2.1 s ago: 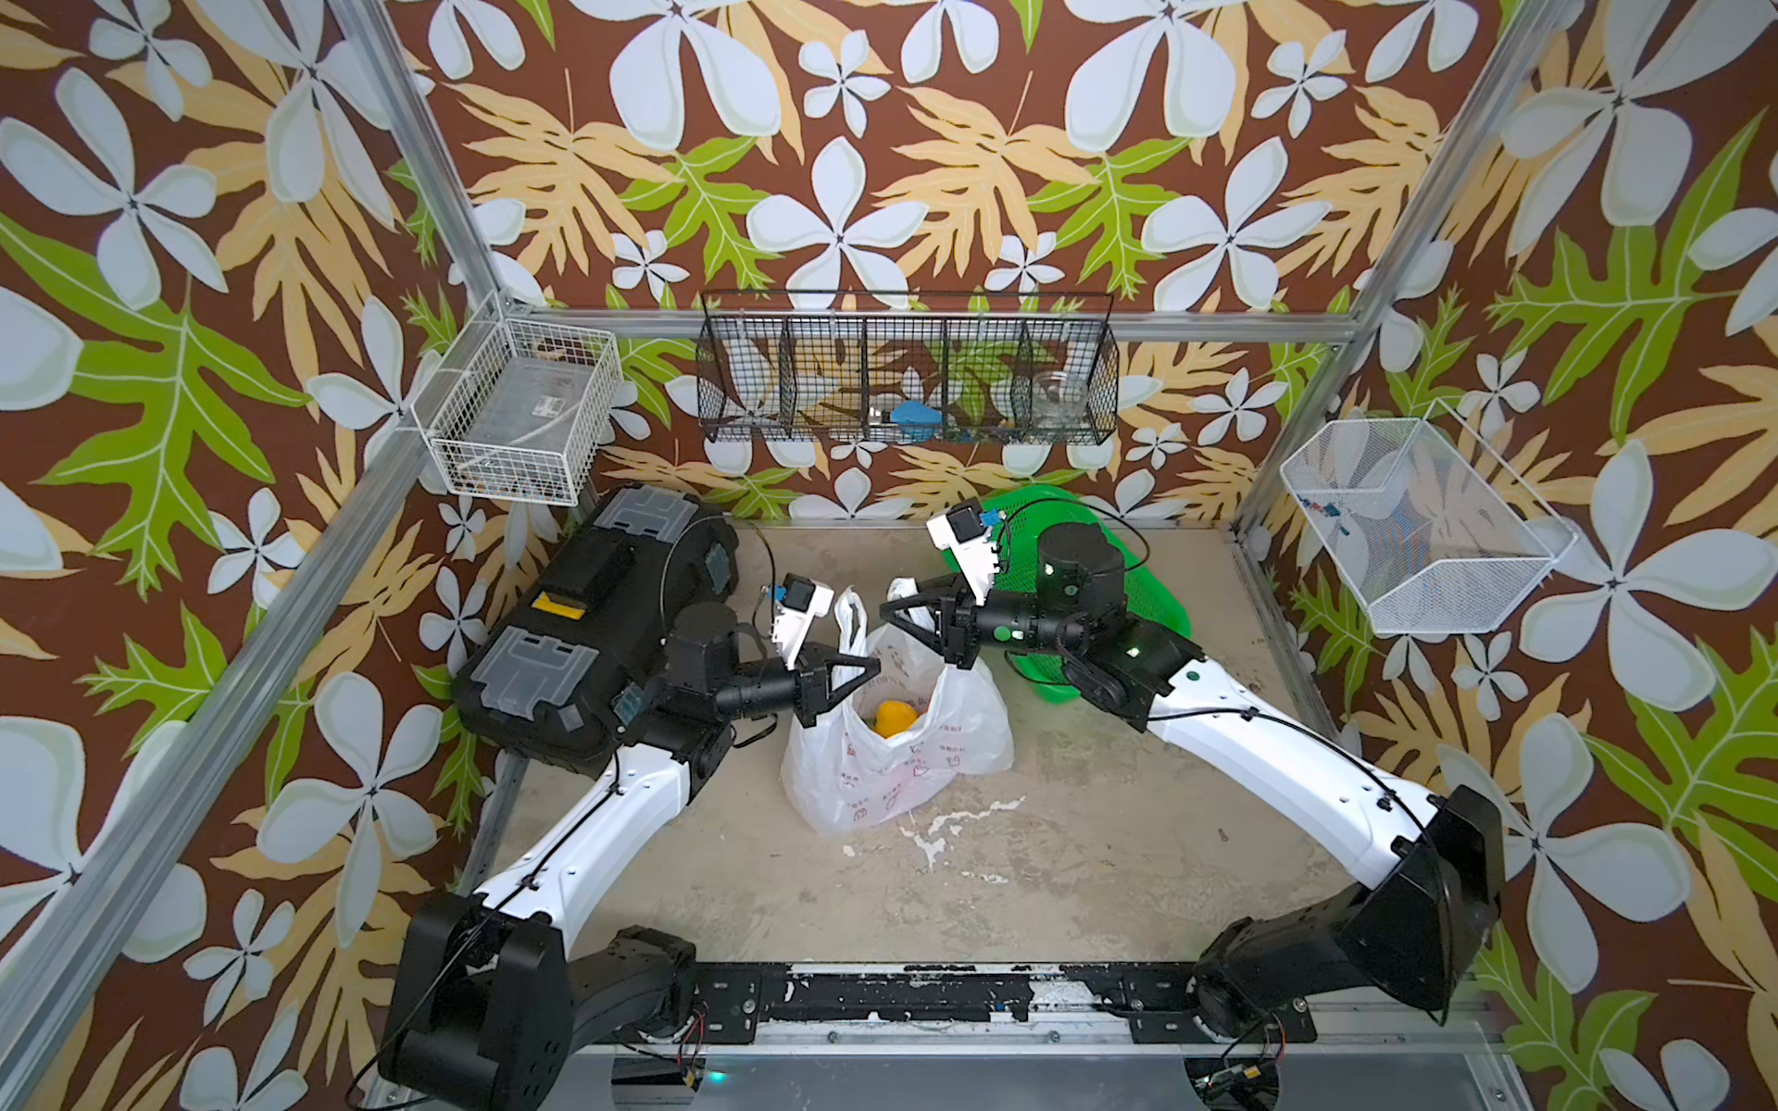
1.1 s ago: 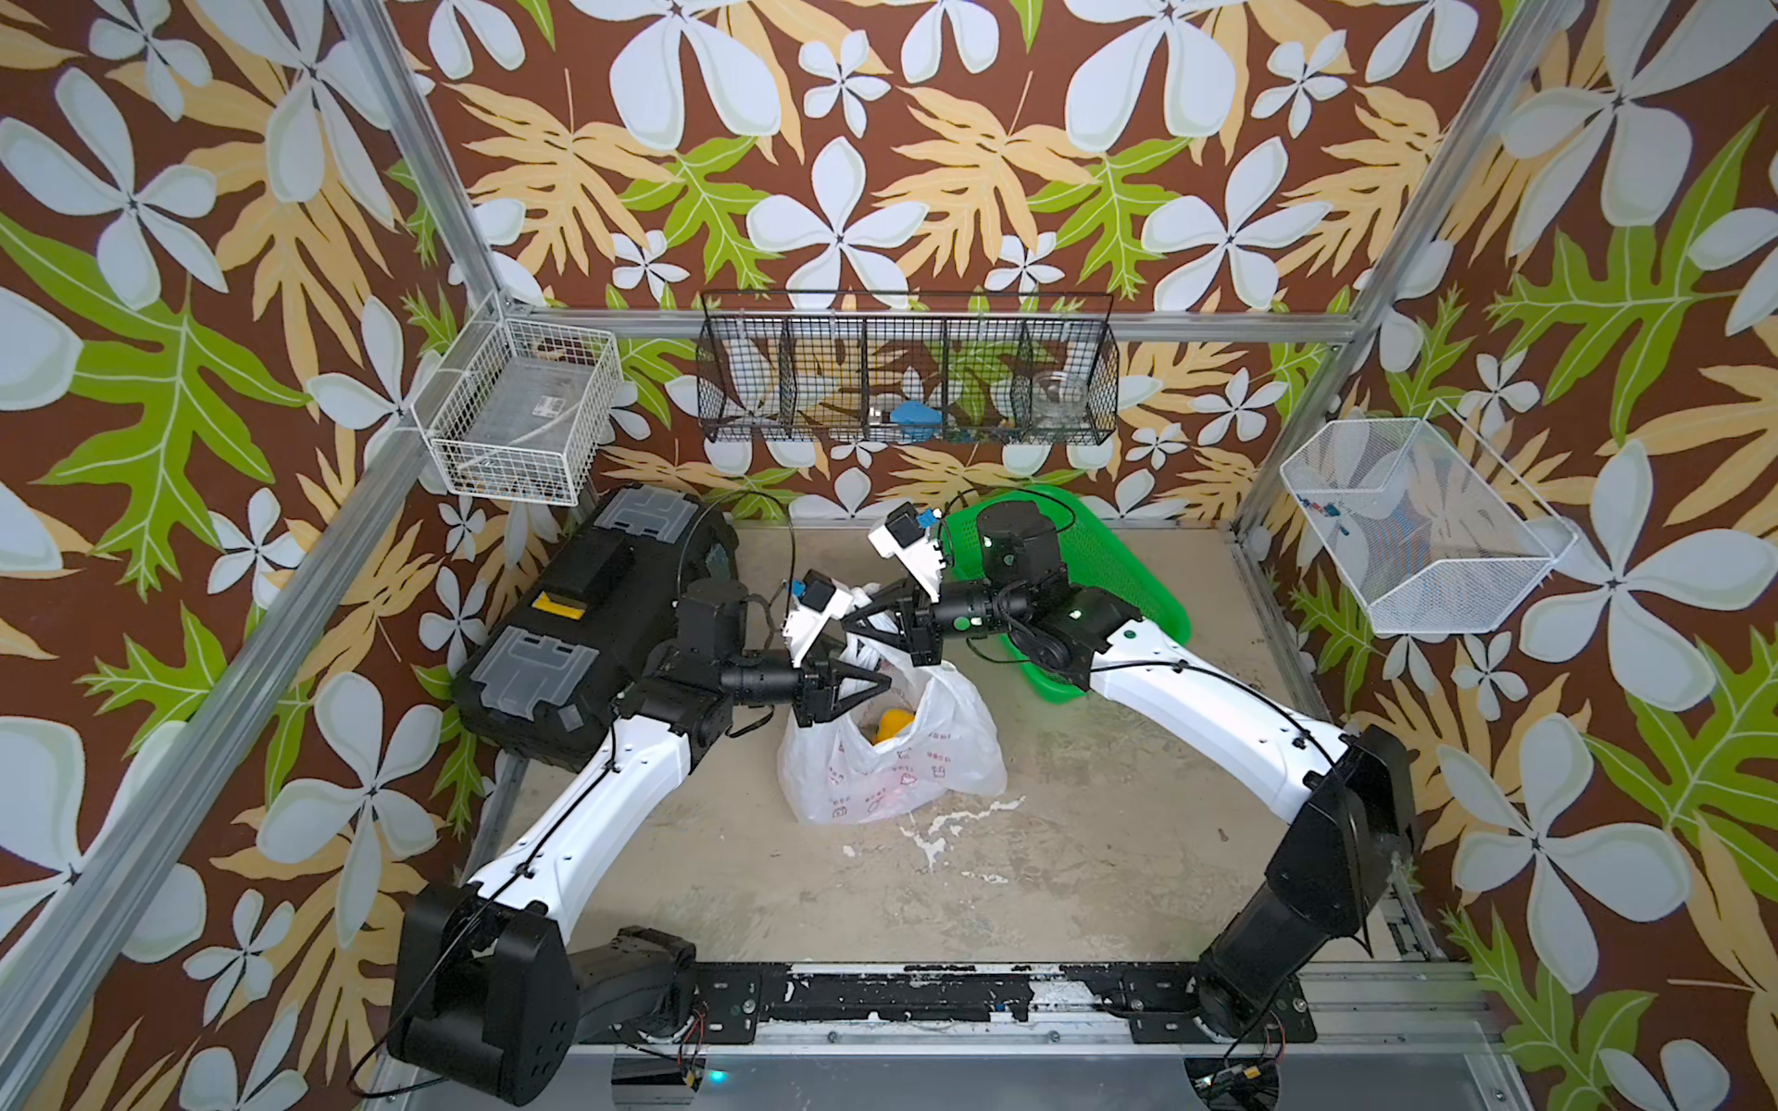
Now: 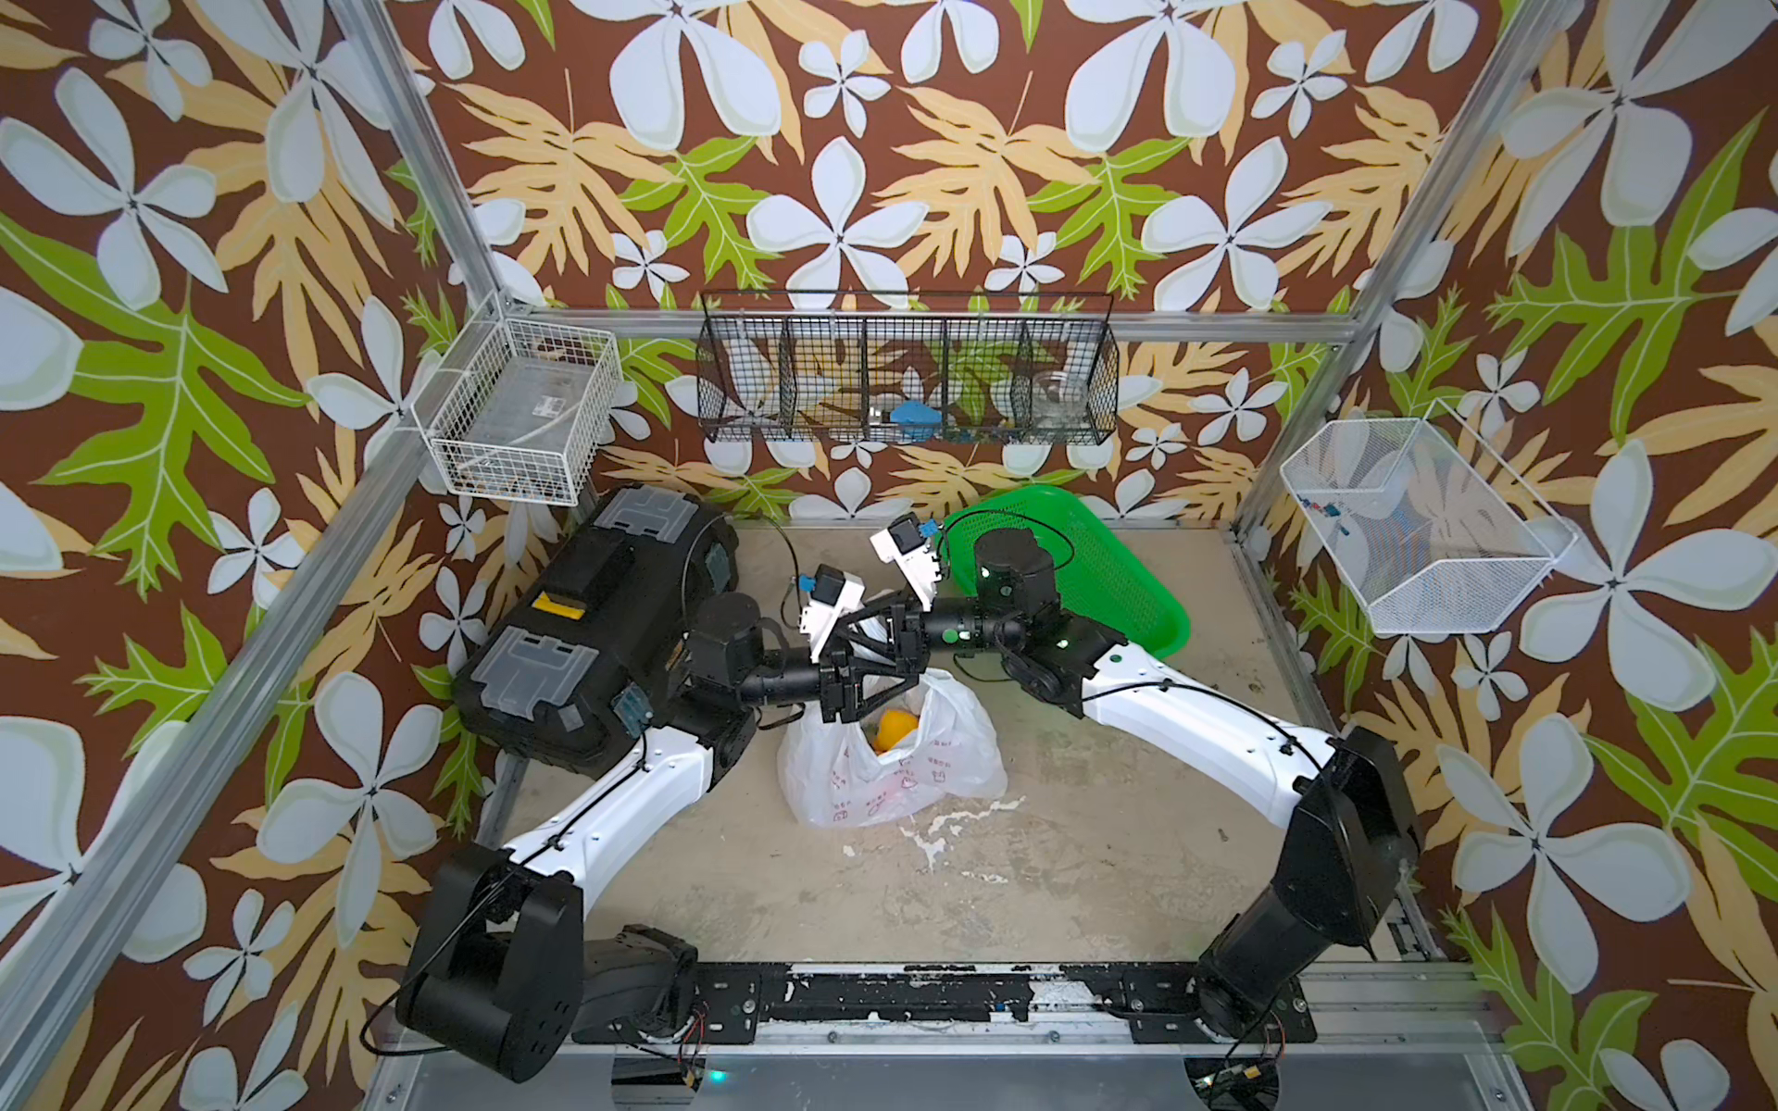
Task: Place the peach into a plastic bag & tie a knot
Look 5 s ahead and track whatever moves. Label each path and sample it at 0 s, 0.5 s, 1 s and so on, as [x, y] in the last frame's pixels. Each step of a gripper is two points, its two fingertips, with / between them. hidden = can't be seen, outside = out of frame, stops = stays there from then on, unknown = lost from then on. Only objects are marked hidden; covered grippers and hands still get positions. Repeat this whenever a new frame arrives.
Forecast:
yellow-orange peach: [895, 730] [892, 731] [892, 739] [881, 757] [881, 761] stops
robot's right gripper: [833, 629]/[833, 629] [829, 625]/[833, 621] [898, 586]/[912, 576] [876, 629]/[890, 621] [901, 629]/[901, 629] [890, 627]/[902, 624] [874, 644]/[878, 642] [886, 636]/[887, 636] [897, 621]/[897, 621] [899, 648]/[899, 648] [872, 729]/[872, 729]

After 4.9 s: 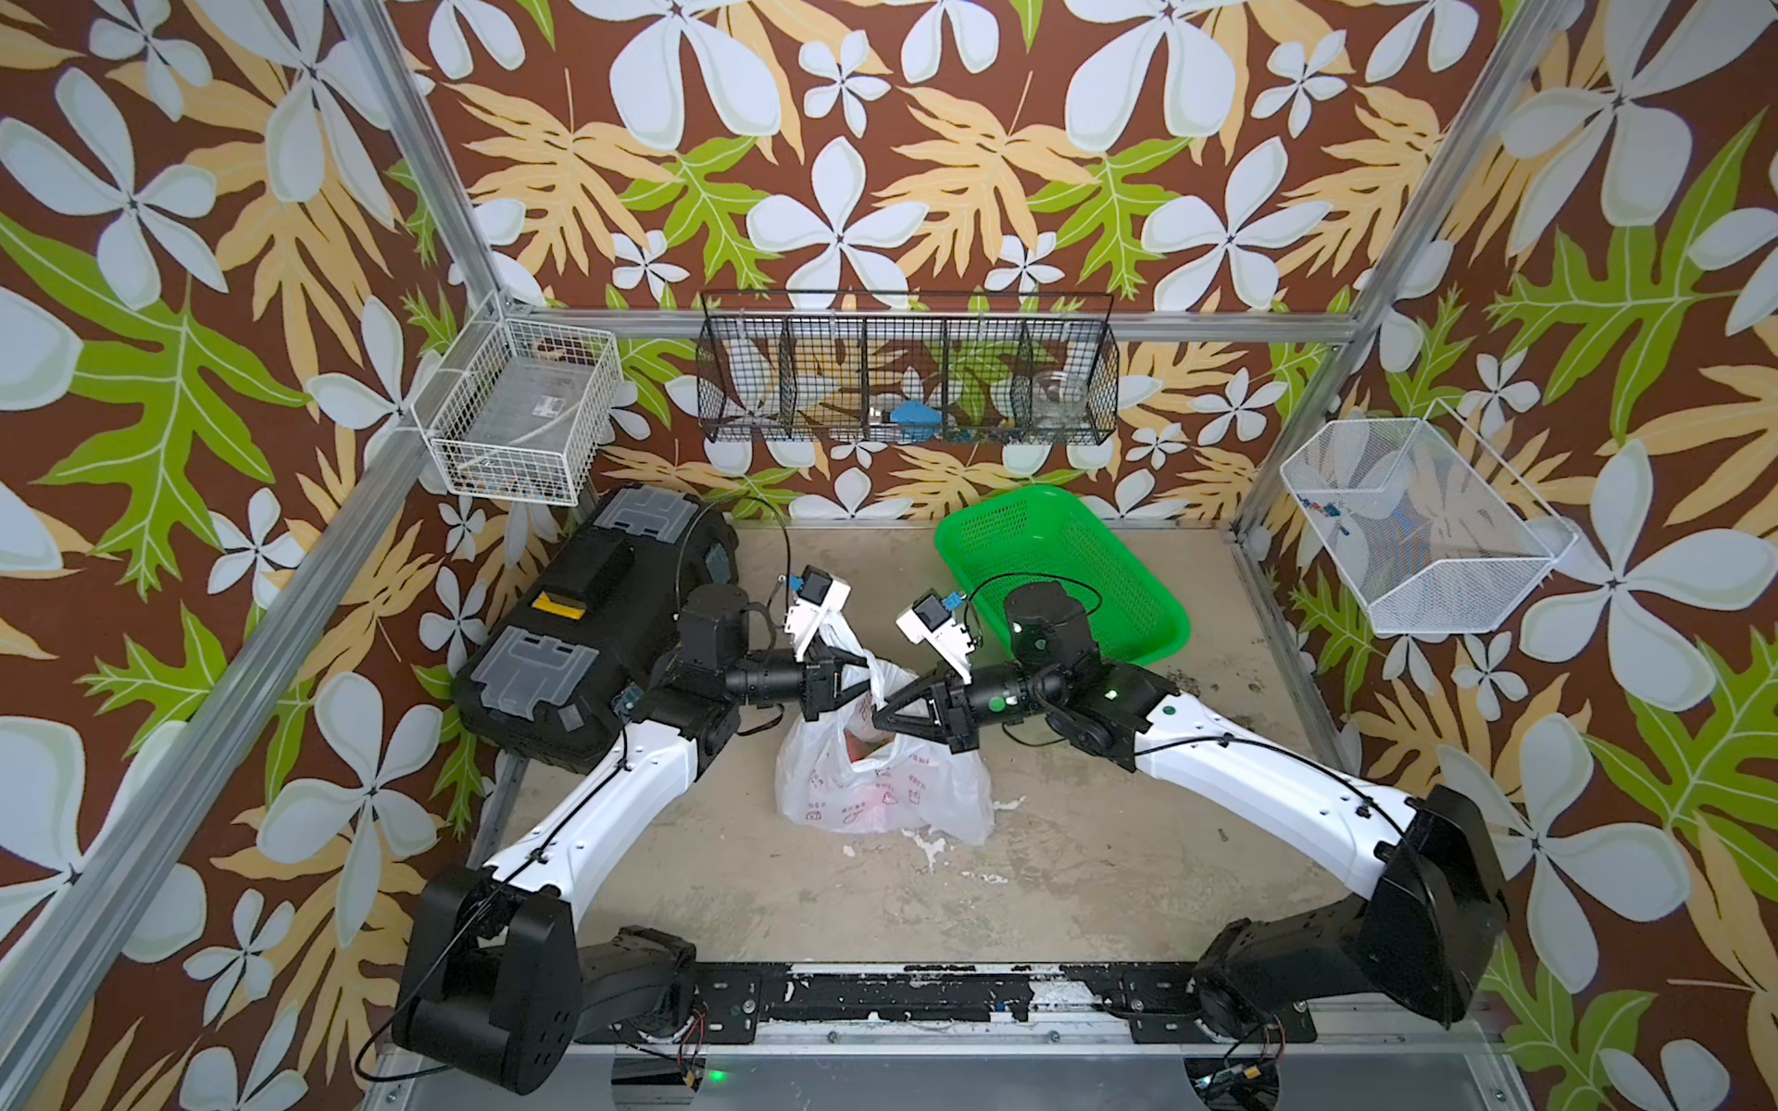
robot's left gripper: [889, 666]/[892, 670] [880, 673]/[887, 681] [858, 671]/[876, 693] [867, 669]/[879, 684] [873, 683]/[874, 685] [872, 692]/[873, 694] [873, 693]/[874, 694] [873, 693]/[874, 694] [874, 691]/[874, 692] [871, 689]/[871, 691] [856, 692]/[867, 705]
robot's right gripper: [874, 722]/[874, 721] [881, 714]/[882, 714] [881, 707]/[881, 707] [864, 723]/[864, 723] [859, 720]/[861, 719] [900, 675]/[912, 658] [877, 717]/[892, 692] [866, 748]/[877, 722] [866, 732]/[873, 719] [875, 710]/[875, 710] [880, 699]/[880, 698]

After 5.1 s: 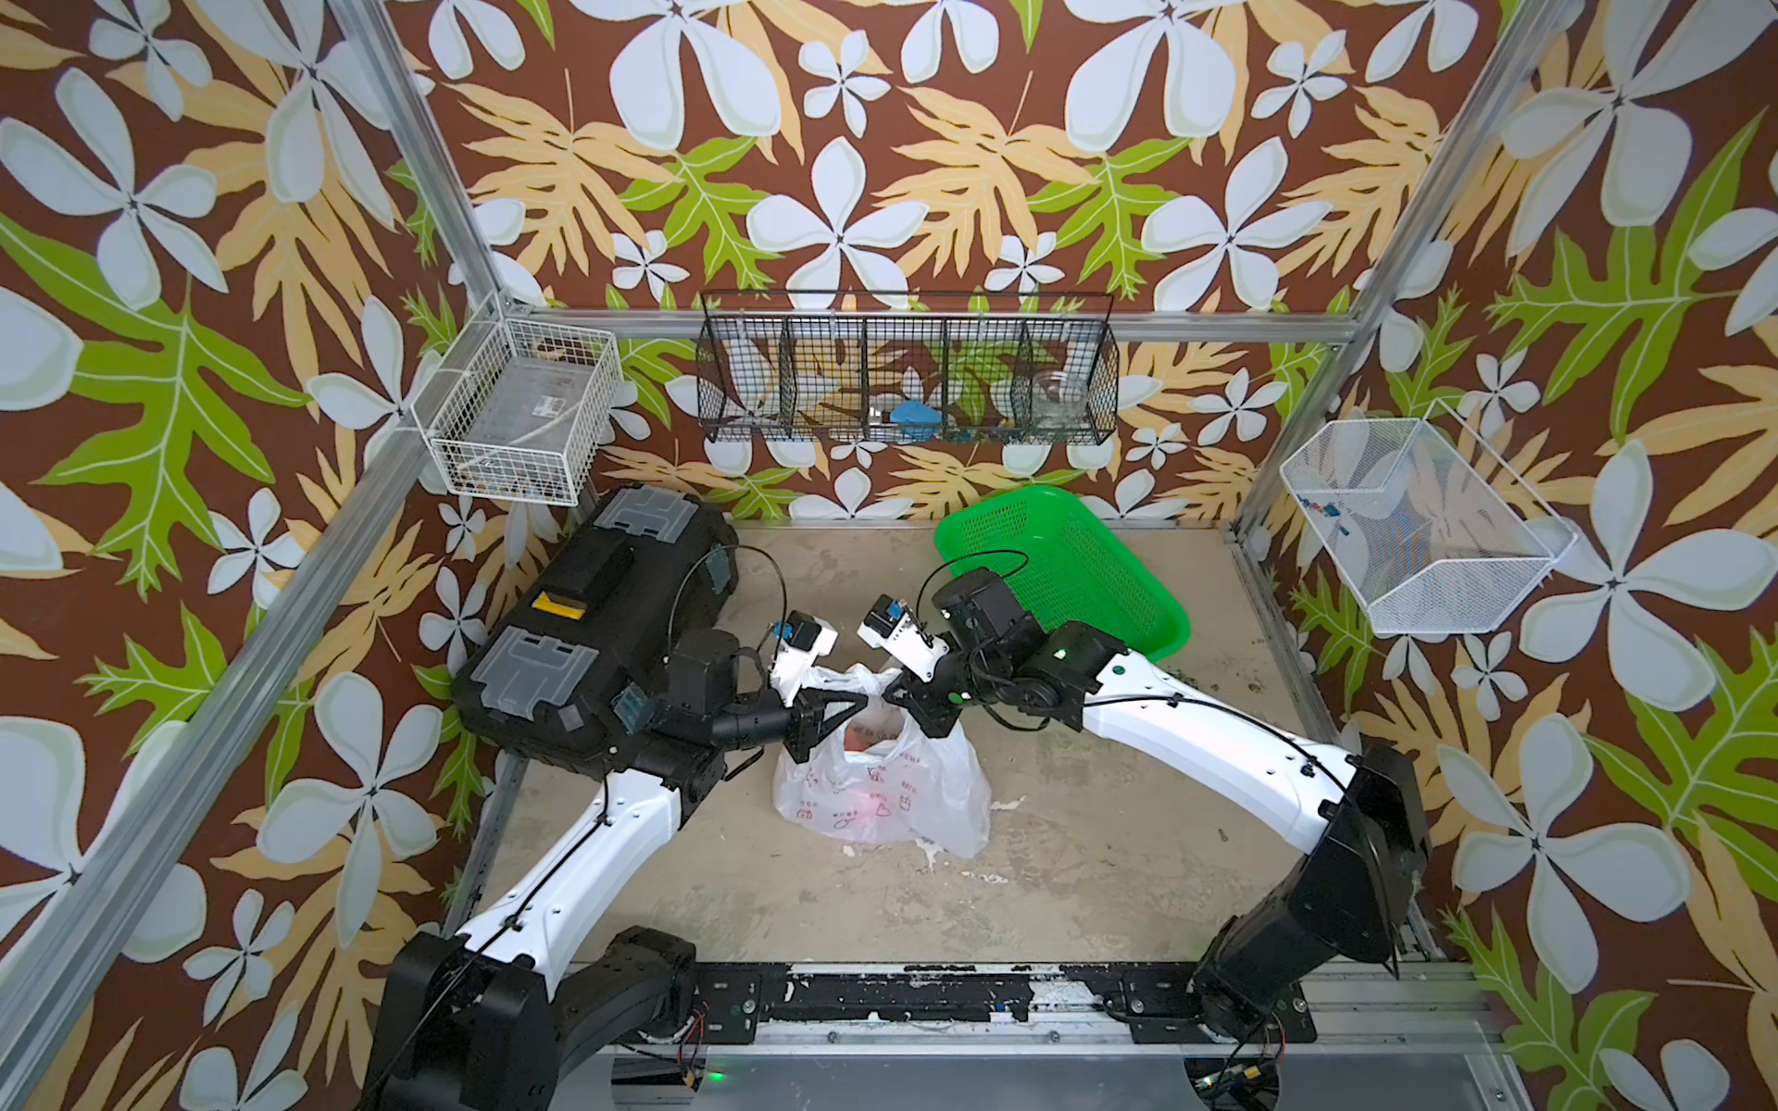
robot's left gripper: [864, 698]/[866, 700] [883, 715]/[883, 715] [900, 714]/[905, 724] [863, 657]/[877, 675] [898, 699]/[907, 712] [889, 689]/[898, 701] [876, 680]/[887, 689] [884, 684]/[895, 695] [892, 686]/[902, 698] [859, 667]/[868, 672] [870, 659]/[877, 660]
robot's right gripper: [885, 696]/[886, 695] [891, 650]/[892, 649] [898, 662]/[898, 661] [897, 668]/[897, 668] [892, 662]/[892, 661] stops

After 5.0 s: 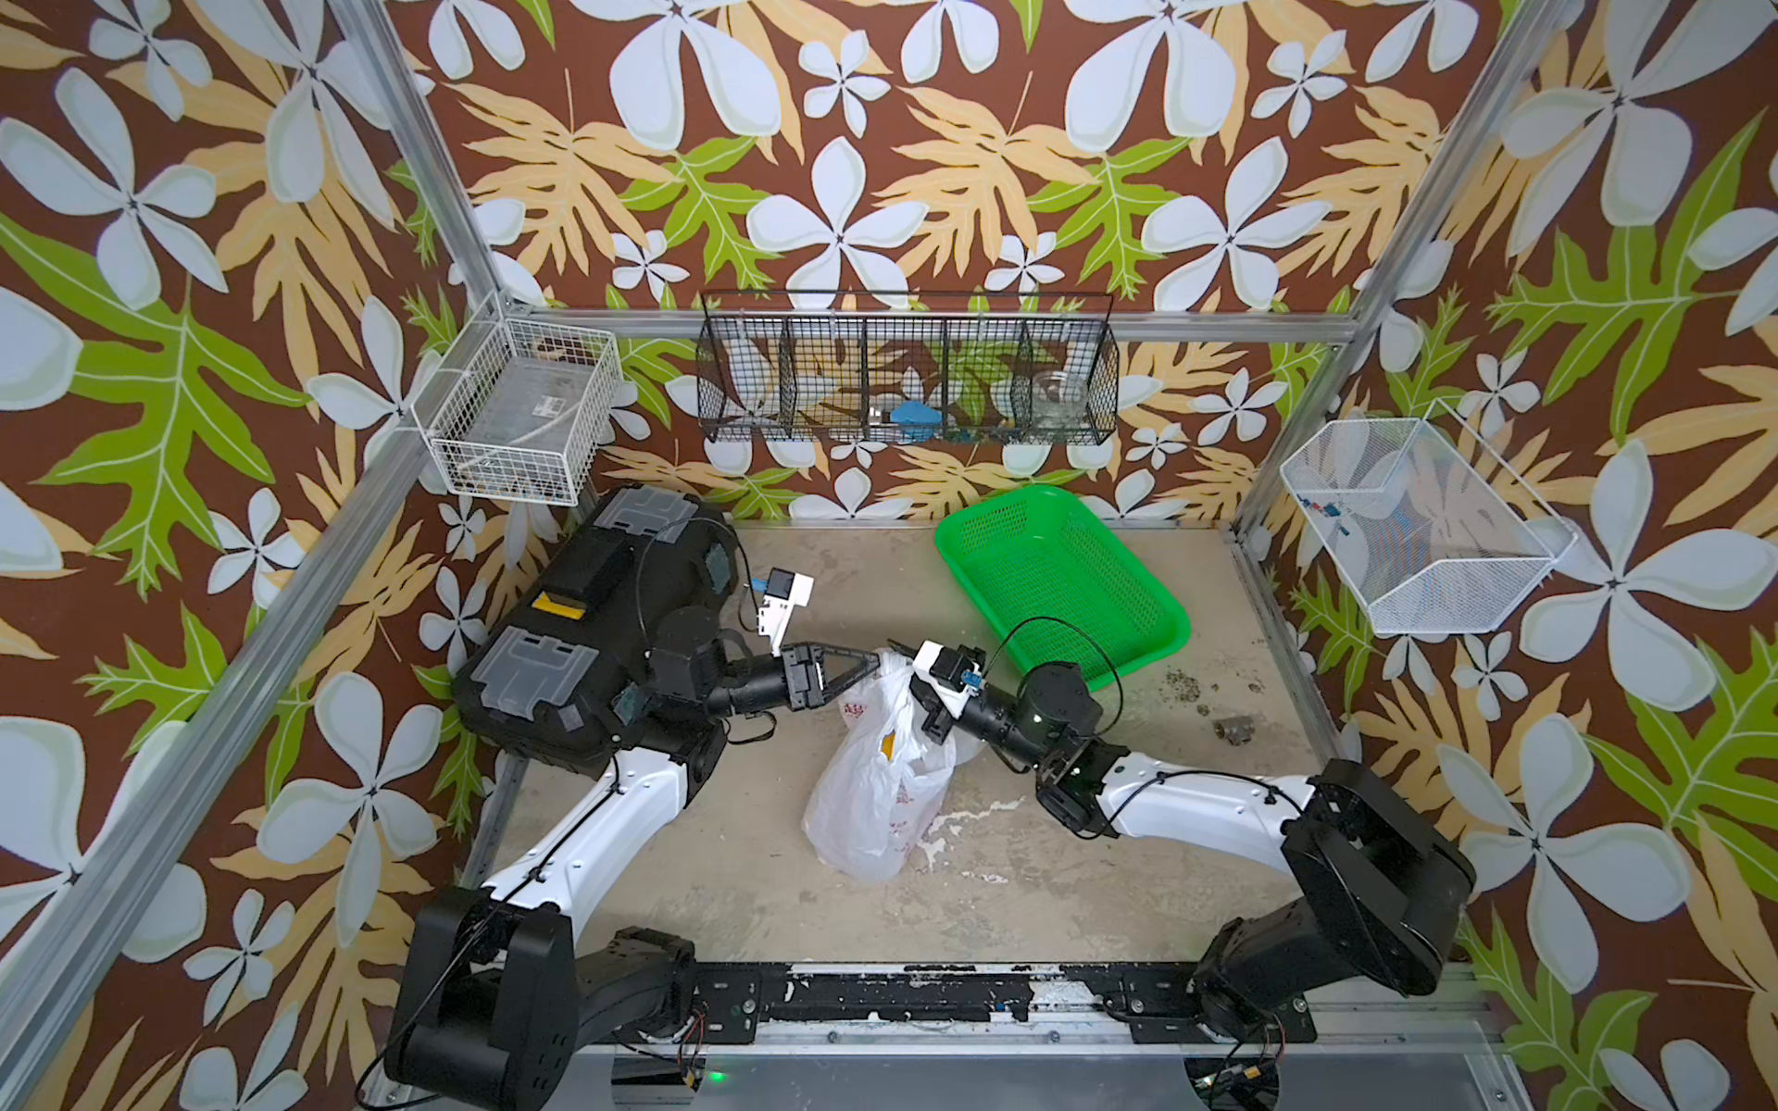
robot's right gripper: [881, 659]/[884, 654] [880, 655]/[884, 649] [887, 663]/[899, 645] [889, 667]/[901, 648] [892, 659]/[892, 659] [895, 660]/[902, 650] [941, 671]/[948, 661] [927, 743]/[936, 734] [902, 747]/[915, 733] [880, 750]/[896, 733] [873, 741]/[886, 730]

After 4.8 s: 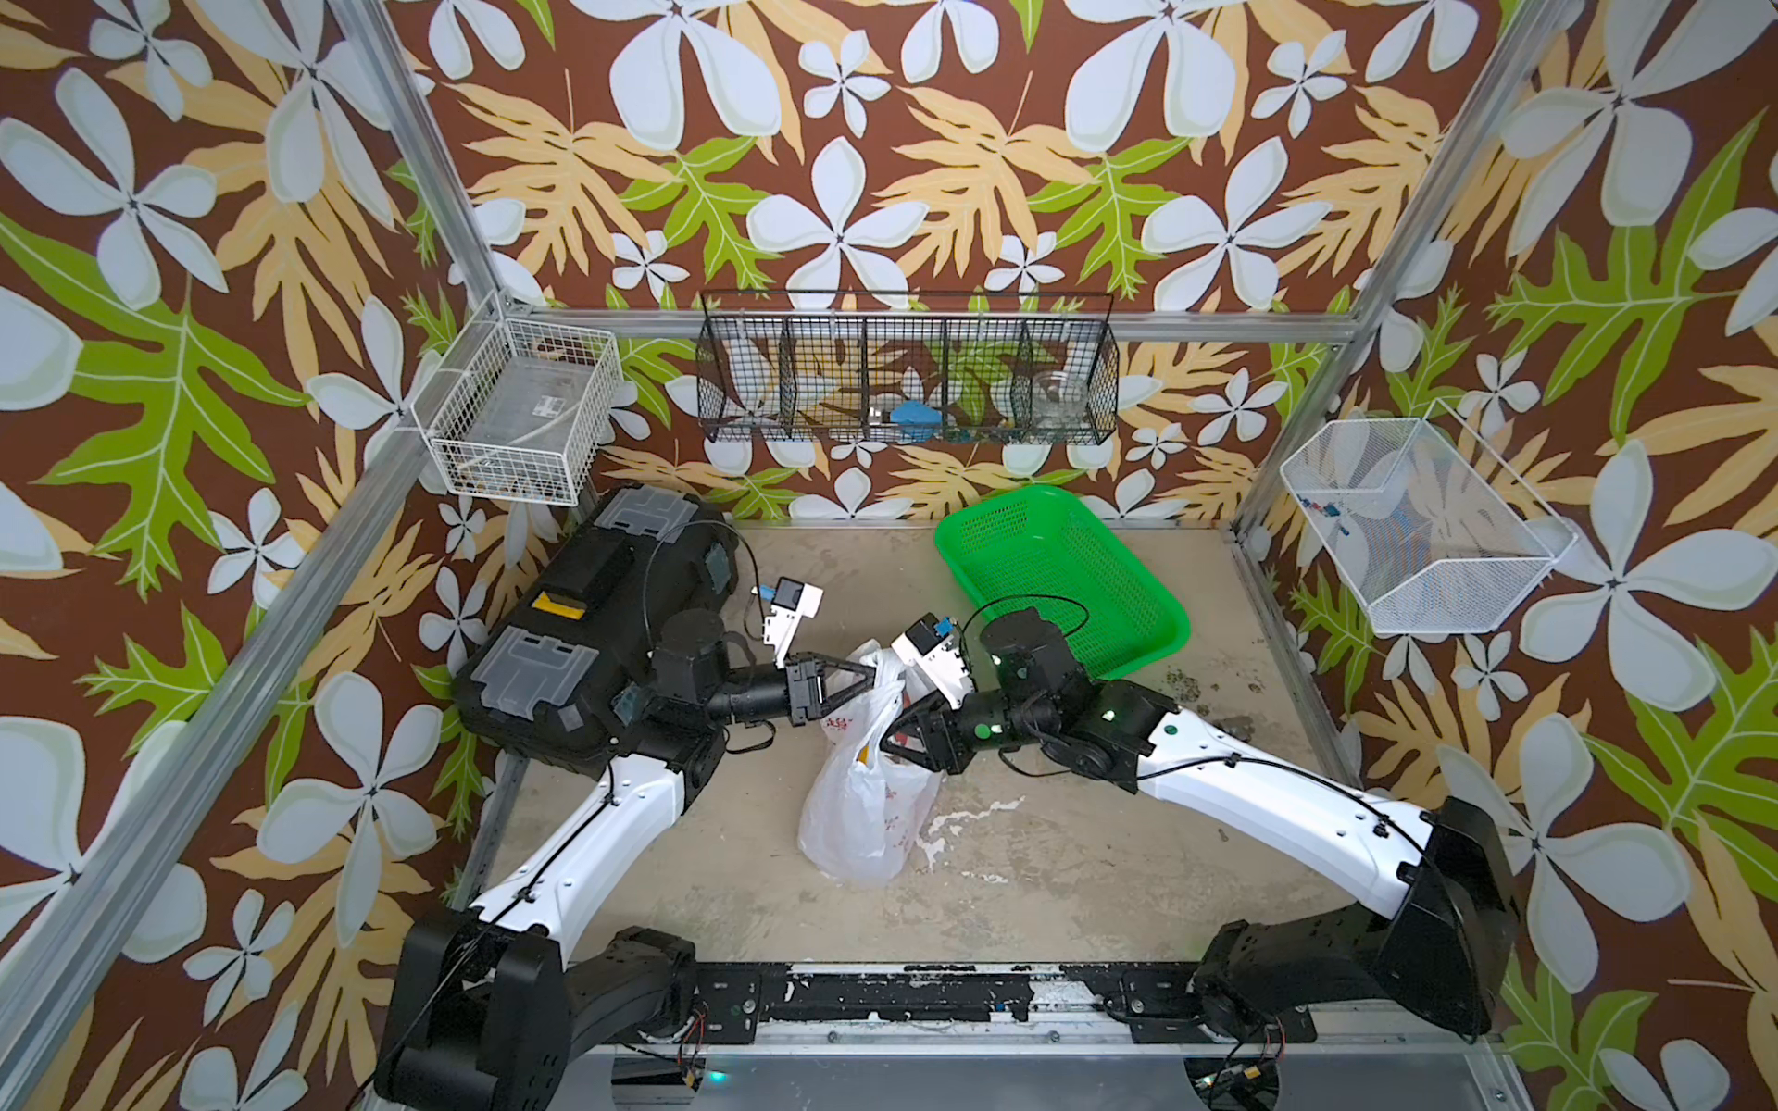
yellow-orange peach: [867, 758] [867, 758] hidden hidden hidden hidden hidden [918, 751] [908, 758] [886, 767] [870, 767]
robot's left gripper: [878, 675]/[878, 675] [881, 675]/[881, 675] [863, 657]/[863, 657] [818, 677]/[818, 677] [836, 666]/[837, 666] [859, 662]/[859, 662] [870, 670]/[871, 671] stops
robot's right gripper: [876, 741]/[888, 730] [868, 737]/[876, 731] [933, 700]/[933, 700] [1046, 706]/[1047, 706] [945, 677]/[948, 674] [914, 726]/[925, 710] [933, 711]/[942, 701] [949, 686]/[953, 682] [928, 726]/[935, 714] [900, 739]/[906, 727] [879, 738]/[890, 725]

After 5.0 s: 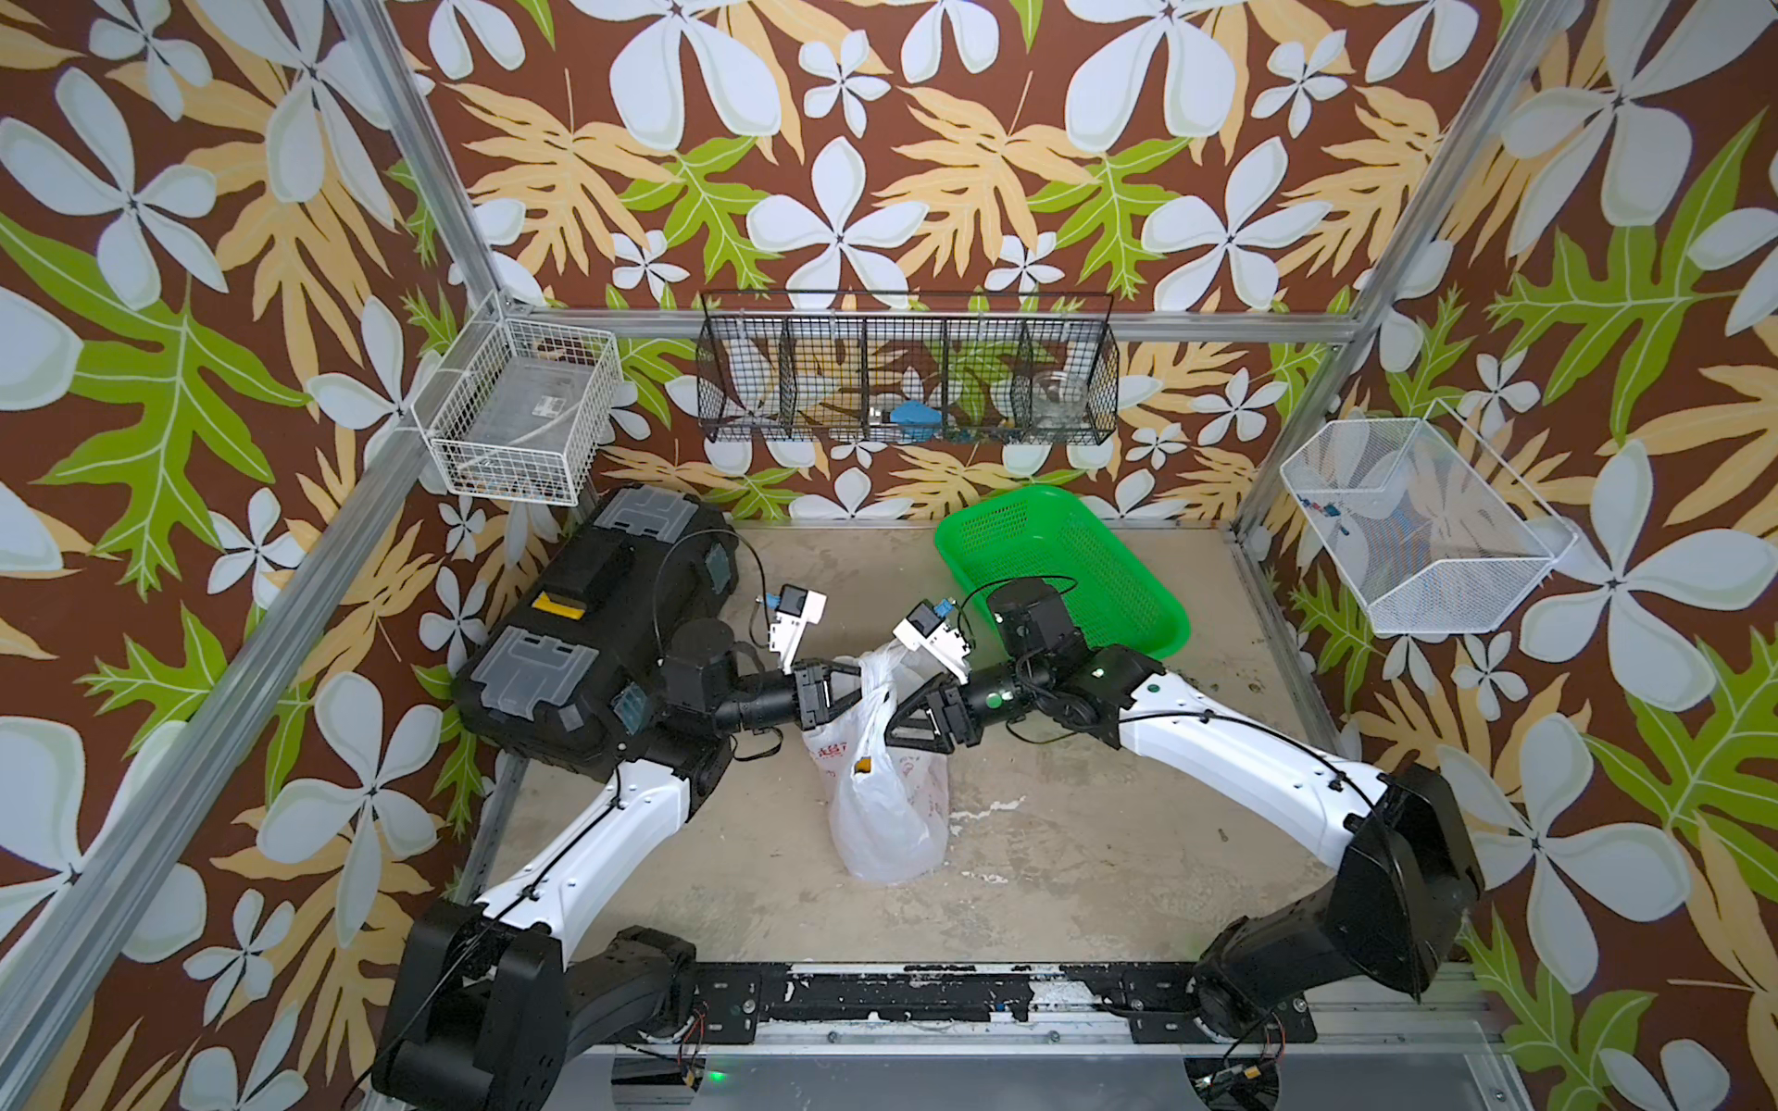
white plastic bag: [883, 767] [883, 763] [883, 762] [883, 763] [883, 764] [881, 765] [879, 766] [890, 762] [910, 753] [929, 745] [894, 744]
robot's left gripper: [882, 678]/[882, 679] [883, 680]/[884, 680] [883, 681]/[883, 681] [883, 681]/[883, 681] [883, 681]/[883, 682] [883, 680]/[884, 681] [884, 680]/[885, 680] [878, 664]/[878, 664] [877, 673]/[877, 673] [853, 669]/[854, 669] [780, 705]/[780, 705]
robot's right gripper: [879, 738]/[890, 725] [873, 725]/[885, 713] [913, 704]/[917, 700] [896, 736]/[902, 724] [874, 748]/[882, 733] [847, 739]/[863, 727] [853, 719]/[860, 716] [925, 696]/[925, 696] [930, 690]/[931, 689] [1009, 686]/[1011, 685] [1071, 731]/[1073, 731]

